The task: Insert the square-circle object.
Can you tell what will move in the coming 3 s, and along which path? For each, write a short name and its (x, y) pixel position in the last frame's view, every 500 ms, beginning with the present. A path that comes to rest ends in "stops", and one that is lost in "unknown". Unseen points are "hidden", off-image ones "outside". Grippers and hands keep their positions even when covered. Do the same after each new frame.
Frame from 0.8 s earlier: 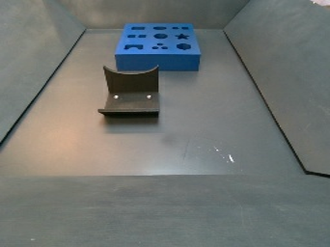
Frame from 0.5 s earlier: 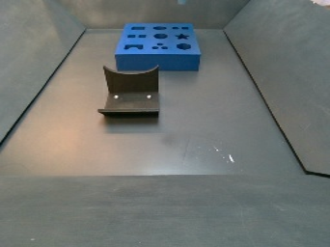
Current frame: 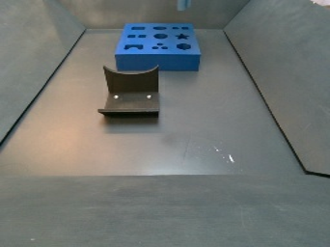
light blue square-circle peg: (184, 5) (180, 5) (178, 6) (177, 7) (178, 12) stops

